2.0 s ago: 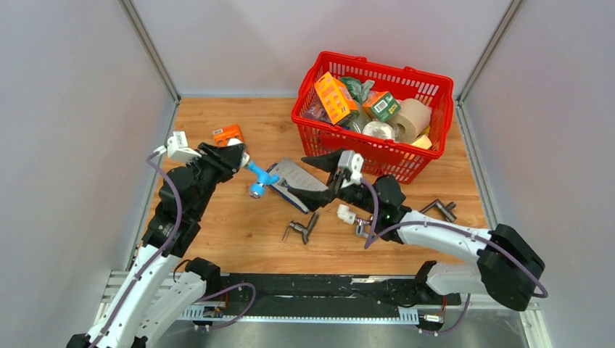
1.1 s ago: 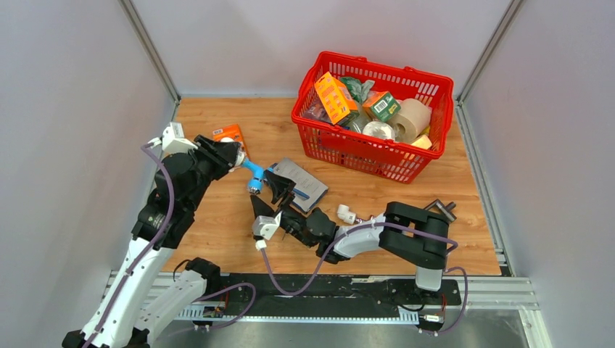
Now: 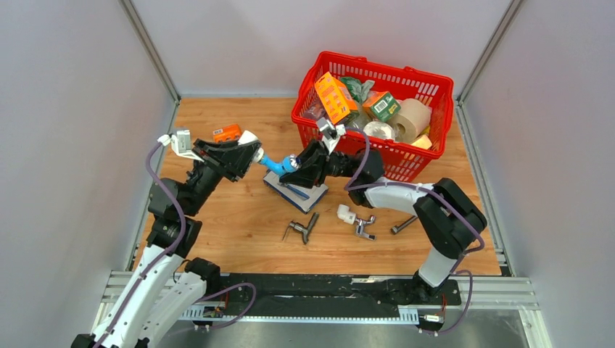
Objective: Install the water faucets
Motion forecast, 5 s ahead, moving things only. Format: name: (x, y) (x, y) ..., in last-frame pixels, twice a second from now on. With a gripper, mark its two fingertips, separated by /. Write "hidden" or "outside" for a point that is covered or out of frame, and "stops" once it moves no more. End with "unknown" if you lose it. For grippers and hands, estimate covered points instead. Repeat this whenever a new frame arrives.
robot's left gripper: (255, 138)/(261, 142) (251, 142)/(258, 143) (246, 145)/(252, 142) (249, 145)/(255, 142) (255, 141)/(260, 140) (256, 143)/(262, 145) (237, 138)/(244, 135) (240, 145)/(247, 140) (243, 145)/(250, 139) (246, 148)/(253, 143) (243, 138)/(252, 139)
robot's right gripper: (278, 177)/(277, 172) (290, 169)/(294, 150) (276, 188)/(292, 157) (266, 185)/(281, 159) (268, 181)/(273, 169) (276, 185)/(274, 178) (286, 190)/(287, 167) (270, 191)/(282, 158) (262, 193)/(272, 168) (267, 178)/(277, 163) (270, 174)/(274, 160)

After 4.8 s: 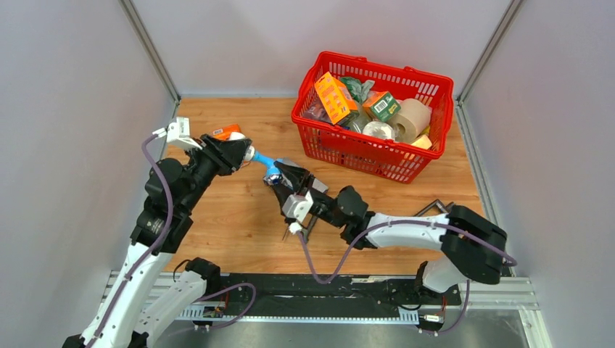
blue plastic faucet: (271, 168) (278, 165) (284, 165) (277, 164) (283, 164) (286, 171) (283, 168) (279, 164) (267, 160) (275, 164) (277, 165)
white pipe elbow: (242, 146) (251, 151) (256, 158) (249, 152) (255, 151) (262, 152) (259, 149) (254, 145) (242, 142) (249, 145) (253, 147)
robot's left gripper: (242, 141)/(250, 139) (253, 144)/(262, 149) (260, 152)/(267, 156) (249, 146)/(256, 144) (255, 147)/(261, 143) (265, 147)/(270, 145) (272, 140)/(277, 144) (267, 142)/(273, 147) (240, 137)/(249, 135) (247, 142)/(254, 137) (253, 144)/(259, 139)
robot's right gripper: (267, 177)/(274, 164) (281, 176)/(280, 164) (294, 163)/(301, 143) (296, 178)/(312, 148) (276, 187)/(291, 159) (275, 174)/(286, 157) (276, 179)/(278, 167) (285, 190)/(283, 169) (283, 186)/(296, 154) (270, 189)/(281, 166) (268, 172)/(279, 156)

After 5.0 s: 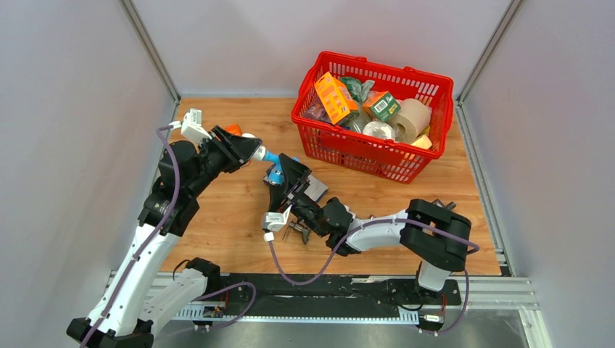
blue plastic faucet: (277, 165) (280, 161) (287, 171) (293, 180) (293, 185) (292, 175) (293, 171) (298, 170) (307, 167) (312, 167) (312, 171)
white pipe elbow: (253, 147) (253, 148) (261, 158) (270, 173) (268, 175) (263, 168) (261, 163) (268, 161) (276, 156) (281, 158) (281, 162)
robot's left gripper: (253, 144)/(259, 139) (253, 140)/(261, 140) (267, 154)/(273, 162) (282, 177)/(286, 185) (269, 168)/(272, 168) (261, 160)/(262, 157) (263, 156)/(262, 154) (268, 154)/(270, 155) (265, 148)/(276, 154) (257, 157)/(275, 168) (278, 158)/(288, 169)
robot's right gripper: (268, 172)/(279, 155) (270, 173)/(276, 161) (286, 182)/(285, 168) (301, 166)/(305, 149) (306, 161)/(315, 140) (293, 197)/(299, 163) (286, 187)/(294, 163) (291, 177)/(293, 171) (302, 171)/(303, 164) (307, 173)/(308, 166) (307, 177)/(308, 170)

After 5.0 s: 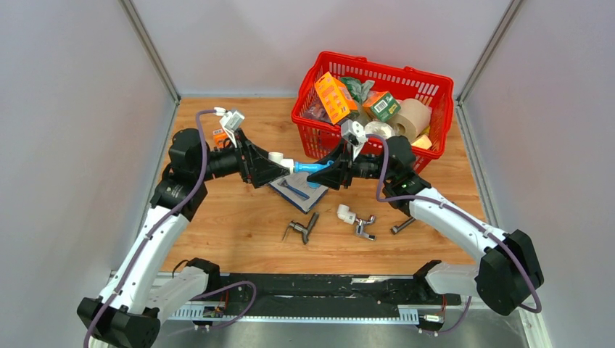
blue plastic faucet: (312, 171) (312, 172) (304, 178) (297, 170) (301, 170) (308, 183) (306, 187) (299, 190) (304, 200) (308, 183) (315, 188)
white pipe elbow: (281, 162) (281, 164) (274, 172) (267, 171) (272, 168) (281, 175) (279, 178) (268, 187) (273, 196) (277, 180) (281, 182)
robot's left gripper: (278, 159)/(288, 169) (286, 164)/(289, 168) (277, 167)/(281, 177) (266, 170)/(273, 177) (275, 166)/(281, 169) (284, 175)/(288, 178) (282, 178)/(286, 183) (271, 183)/(274, 195) (277, 197)/(279, 209) (282, 179)/(286, 186) (288, 181)/(290, 188)
robot's right gripper: (307, 177)/(308, 170) (307, 178)/(308, 171) (302, 180)/(302, 175) (306, 175)/(312, 160) (308, 200)/(315, 165) (305, 206)/(309, 173) (307, 199)/(309, 177) (305, 200)/(305, 178) (309, 178)/(311, 169) (328, 198)/(334, 169) (316, 204)/(317, 175)

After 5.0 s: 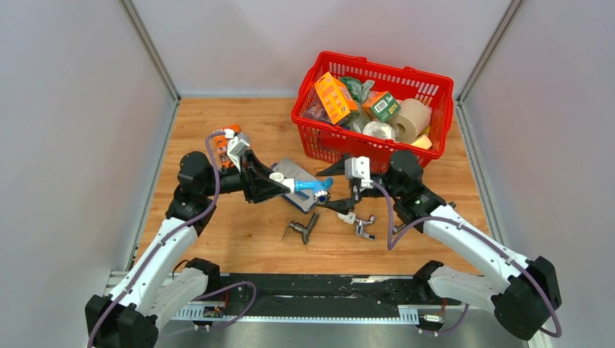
blue plastic faucet: (315, 188) (305, 181) (306, 191) (310, 183) (313, 179) (307, 171) (295, 160) (289, 161) (303, 174) (308, 182) (306, 185)
white pipe elbow: (282, 182) (275, 184) (279, 187) (279, 176) (278, 172) (272, 170) (263, 169) (262, 166) (274, 171) (280, 175) (280, 179)
robot's left gripper: (288, 182)/(289, 189) (283, 183)/(284, 193) (282, 184)/(284, 195) (285, 171)/(287, 177) (283, 168)/(283, 175) (278, 162)/(282, 172) (261, 161)/(269, 173) (261, 167)/(269, 173) (275, 171)/(281, 176) (282, 177)/(286, 180) (280, 179)/(284, 185)
robot's right gripper: (316, 203)/(315, 175) (305, 187)/(304, 176) (308, 174)/(317, 154) (317, 204)/(321, 169) (305, 195)/(307, 169) (303, 185)/(303, 174) (293, 177)/(294, 173) (299, 182)/(302, 166) (312, 203)/(317, 168) (304, 204)/(309, 171) (304, 196)/(306, 182)

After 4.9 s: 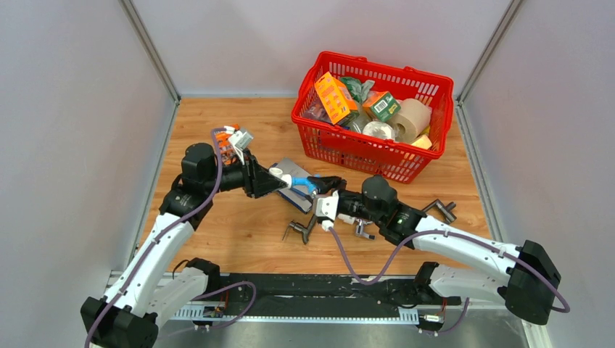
blue plastic faucet: (307, 186) (305, 184) (308, 180) (316, 173) (316, 169) (317, 171) (317, 175) (309, 175) (312, 178) (310, 179) (293, 177)
robot's left gripper: (282, 179)/(286, 183) (274, 188)/(277, 199) (280, 187)/(284, 196) (287, 178)/(290, 184) (287, 178)/(290, 183) (291, 178)/(292, 181) (290, 179)/(292, 181) (285, 182)/(287, 189) (275, 172)/(281, 187) (277, 174)/(287, 176) (282, 176)/(284, 176)
robot's right gripper: (305, 196)/(306, 182) (301, 193)/(301, 180) (321, 181)/(332, 152) (309, 206)/(316, 171) (302, 198)/(310, 166) (307, 190)/(318, 161) (304, 178)/(311, 163) (298, 180)/(299, 174) (303, 192)/(304, 186) (300, 186)/(302, 181) (294, 194)/(298, 180)

